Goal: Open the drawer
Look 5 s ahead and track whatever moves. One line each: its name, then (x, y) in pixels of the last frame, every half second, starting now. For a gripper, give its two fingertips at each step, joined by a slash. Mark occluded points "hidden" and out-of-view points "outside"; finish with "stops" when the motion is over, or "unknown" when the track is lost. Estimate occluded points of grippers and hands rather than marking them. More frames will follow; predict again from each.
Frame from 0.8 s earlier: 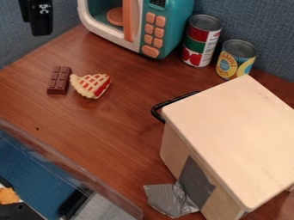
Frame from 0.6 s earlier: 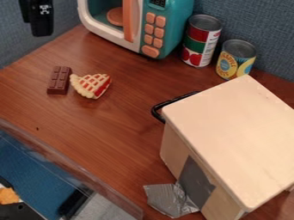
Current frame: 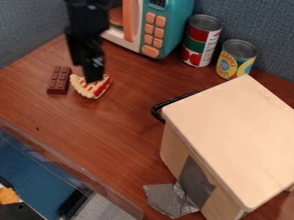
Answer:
wooden drawer with red front and black handle: (220, 143) (220, 143) (220, 143) (220, 143) (220, 143) (220, 141) (215, 134) (202, 121) (193, 113) (190, 109) (187, 106)
black robot gripper: (78, 65)/(94, 82) (112, 77)/(131, 94) (136, 90)/(159, 105) (160, 103)/(183, 113) (166, 108)/(182, 116) (166, 107)/(177, 113) (161, 97)/(169, 103) (148, 83)/(155, 89) (138, 74)/(147, 81) (133, 68)/(145, 79) (128, 63)/(142, 77)

